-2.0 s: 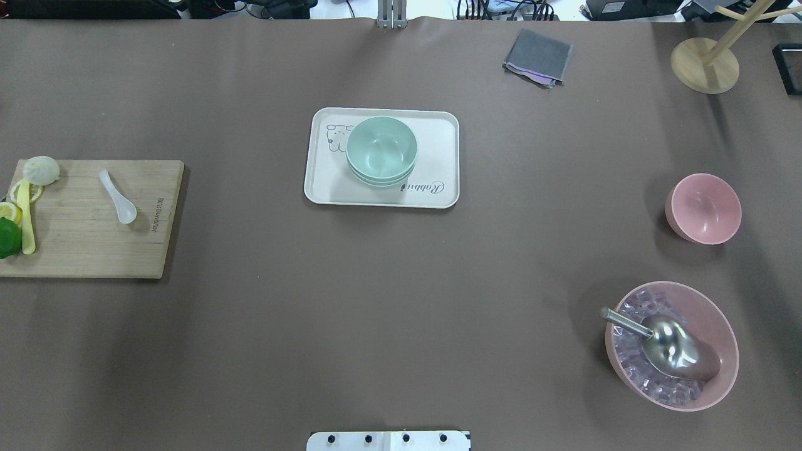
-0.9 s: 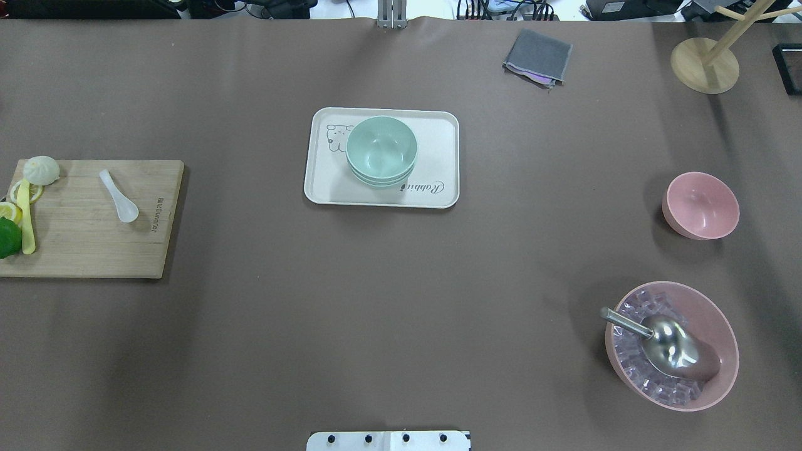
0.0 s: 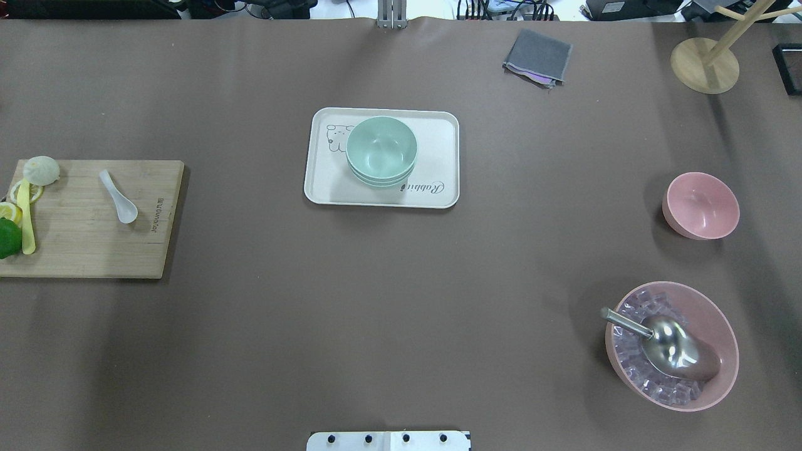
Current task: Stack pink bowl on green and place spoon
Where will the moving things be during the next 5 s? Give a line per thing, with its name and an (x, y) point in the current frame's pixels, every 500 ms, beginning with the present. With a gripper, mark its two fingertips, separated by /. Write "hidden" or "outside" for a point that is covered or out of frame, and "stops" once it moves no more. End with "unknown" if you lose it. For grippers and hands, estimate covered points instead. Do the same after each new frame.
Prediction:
small pink bowl: (700, 207) (700, 207) (700, 207) (700, 207) (700, 207) (676, 181) (610, 149) (523, 123) (437, 97) (393, 97) (378, 114)
white soup spoon: (120, 199) (120, 199) (120, 199) (120, 199) (120, 199) (120, 199) (119, 201) (117, 203) (115, 206) (135, 194) (170, 174)
robot's left gripper: outside outside outside outside outside (1, 182)/(47, 174) (57, 178)/(94, 170) (97, 194)/(128, 187) (102, 198)/(126, 192) (122, 190)/(125, 189) (165, 161)/(168, 160)
robot's right gripper: outside (798, 186)/outside (740, 168)/(780, 164) (713, 182)/(750, 178) (706, 195)/(736, 191) (704, 189)/(705, 189) (640, 133)/(642, 134) (531, 108)/(533, 109) (453, 106)/(454, 107) (423, 121)/(425, 122) (407, 136)/(409, 137)

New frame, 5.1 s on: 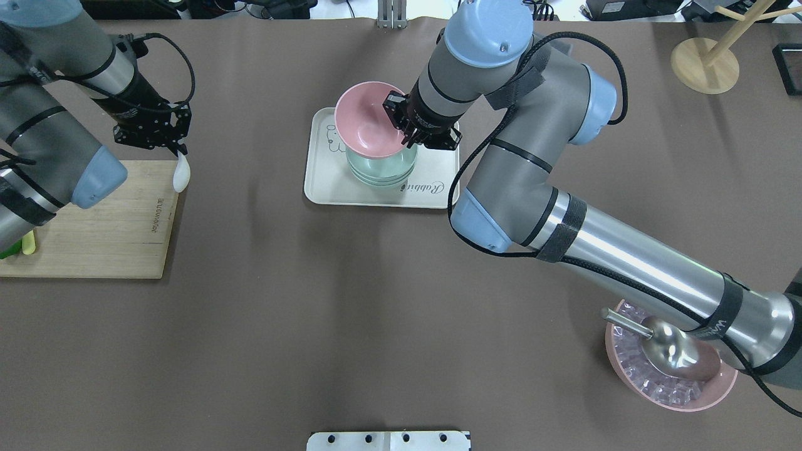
small pink bowl: (373, 119) (379, 137) (382, 146) stops
white soup spoon: (180, 168) (249, 134) (320, 121) (376, 131) stops
robot's left gripper: (182, 151)/(185, 150) (246, 116)/(249, 115) (313, 105)/(315, 103) (370, 113)/(373, 111) (356, 130)/(381, 114) (181, 148)/(225, 136) outside/(44, 175) outside outside outside outside
robot's right gripper: (407, 141)/(409, 143) (406, 149)/(410, 151) (399, 120)/(437, 144) (502, 95)/(547, 120) (535, 87)/(579, 112) (627, 90)/(672, 107) (754, 109)/(801, 107) outside outside stops

